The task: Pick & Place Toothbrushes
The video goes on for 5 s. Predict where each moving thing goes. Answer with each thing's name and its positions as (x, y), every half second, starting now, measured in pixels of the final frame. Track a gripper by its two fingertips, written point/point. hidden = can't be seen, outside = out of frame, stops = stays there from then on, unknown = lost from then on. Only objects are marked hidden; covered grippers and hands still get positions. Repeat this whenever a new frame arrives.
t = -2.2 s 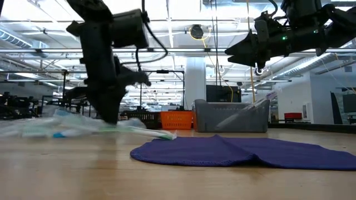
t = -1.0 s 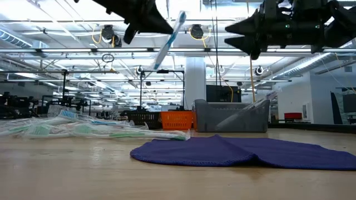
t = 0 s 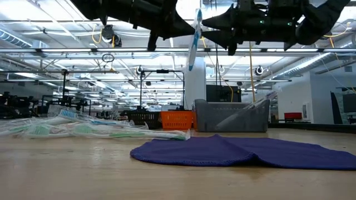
wrapped blue toothbrush: (195, 40) (196, 47) (197, 50) (205, 59) (211, 72) (212, 83) (213, 84) hidden hidden hidden hidden
robot's left gripper: (194, 31)/(194, 31) (196, 36)/(196, 36) (193, 39)/(195, 38) (185, 51)/(189, 48) (185, 53)/(189, 49) (183, 57)/(188, 54) (183, 58)/(187, 55) (183, 58)/(187, 55) (154, 88)/(158, 87) (116, 107)/(120, 108) (110, 113)/(115, 114)
robot's right gripper: (202, 24)/(202, 35) (196, 27)/(197, 34) (197, 33)/(197, 33) (206, 45)/(206, 45) (213, 60)/(213, 60) (212, 73)/(212, 73) (210, 72)/(214, 75) (208, 71)/(215, 75) (198, 66)/(203, 71) (192, 59)/(195, 66) (191, 59)/(194, 65)

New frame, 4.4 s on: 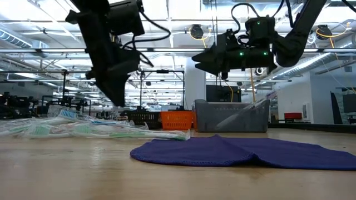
wrapped blue and white toothbrush: (96, 121) (97, 122) (98, 124) (96, 113) (118, 71) (148, 39) (169, 26) (176, 40) (181, 44) (182, 44) (185, 41)
robot's left gripper: (118, 106)/(123, 107) (111, 110)/(116, 111) (103, 130)/(107, 133) (109, 116)/(109, 116) (136, 69)/(136, 68) (168, 22)/(168, 21) (178, 21)/(178, 21) (185, 33)/(186, 32) (190, 38)/(191, 37) (190, 38)/(191, 36) (179, 32)/(183, 28)
robot's right gripper: (193, 60)/(196, 66) (191, 58)/(194, 65) (191, 59)/(194, 65) (191, 59)/(194, 66) (190, 55)/(192, 62) (193, 31)/(190, 42) (193, 20)/(189, 32) (193, 18)/(189, 30) (192, 21)/(190, 28) (191, 24)/(191, 25) (192, 23)/(192, 23)

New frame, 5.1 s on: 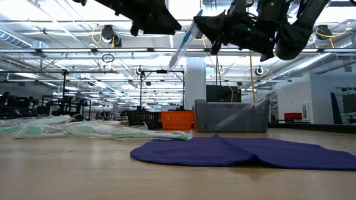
wrapped blue and white toothbrush: (185, 41) (201, 55) (212, 64) (216, 85) hidden hidden hidden hidden hidden hidden hidden
wrapped pink toothbrush: (92, 124) (92, 124) (92, 124) (92, 124) (92, 124) (92, 124) (92, 124) (92, 124) (92, 123) (105, 108) (138, 72)
robot's left gripper: (175, 32)/(180, 27) (167, 42)/(173, 37) (166, 43)/(173, 38) (166, 43)/(173, 38) (166, 43)/(172, 38) (138, 74)/(145, 71) (95, 92)/(105, 92) (71, 119)/(82, 120) (78, 122)/(81, 122) (91, 109)/(91, 109) (133, 56)/(133, 56)
robot's right gripper: (194, 22)/(193, 23) (203, 44)/(203, 44) (214, 54)/(214, 55) (212, 54)/(215, 55) (209, 56)/(215, 59) (199, 55)/(202, 59) (194, 48)/(196, 53) stops

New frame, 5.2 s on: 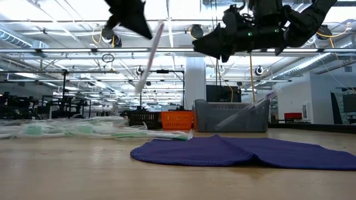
wrapped pink toothbrush: (151, 58) (170, 47) (178, 96) (181, 129) (182, 129) (182, 129) (182, 129) (176, 116) (165, 79) (164, 37) (182, 19)
robot's left gripper: (153, 38)/(153, 38) (170, 24)/(170, 24) (187, 26)/(187, 26) (184, 54)/(184, 54) (174, 110)/(180, 107) (163, 134)/(172, 134) (162, 138)/(167, 138) (156, 132)/(156, 132) (149, 72)/(149, 72) (149, 47)/(149, 47) (177, 25)/(177, 25)
robot's right gripper: (193, 44)/(194, 49) (193, 22)/(193, 30) (193, 20)/(193, 28) (193, 35)/(193, 41) (195, 45)/(194, 51) (195, 47)/(194, 53) (196, 49)/(195, 54) (196, 49)/(195, 54) (195, 47)/(194, 52) (193, 37)/(193, 44) (193, 23)/(193, 31)

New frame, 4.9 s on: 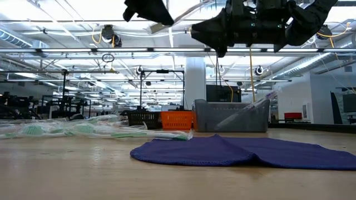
wrapped pink toothbrush: (181, 17) (185, 24) (186, 24) (186, 24) (190, 28) (194, 35) (192, 51) (184, 73) (175, 91) (174, 93) (173, 96)
robot's left gripper: (173, 24)/(173, 24) (184, 36)/(184, 36) (183, 35)/(183, 35) (183, 36)/(183, 36) (188, 38)/(188, 38) (189, 43)/(190, 43) (175, 41)/(180, 40) (175, 39)/(181, 37) stops
robot's right gripper: (193, 29)/(193, 36) (193, 20)/(193, 27) (194, 19)/(193, 25) (194, 14)/(193, 21) (193, 15)/(193, 21) (193, 20)/(193, 21) (194, 37)/(195, 38) (181, 66)/(181, 66) (173, 83)/(173, 84) (173, 85)/(173, 85) (173, 87)/(174, 87)

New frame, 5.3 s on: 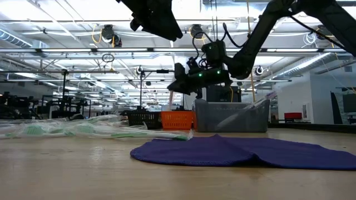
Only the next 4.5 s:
robot's left gripper: (176, 39)/(182, 36) (176, 39)/(182, 37) (176, 39)/(182, 37) (176, 39)/(181, 37) (175, 40)/(180, 38) (147, 59)/(153, 59) (114, 81)/(120, 83) (89, 116)/(96, 119) (88, 125)/(94, 127) (94, 120)/(94, 120)
robot's right gripper: (170, 90)/(171, 90) (171, 94)/(172, 94) (169, 93)/(173, 96) (171, 92)/(178, 97) (171, 82)/(178, 86) (174, 92)/(180, 95) (165, 90)/(167, 96) (165, 95)/(166, 100) stops

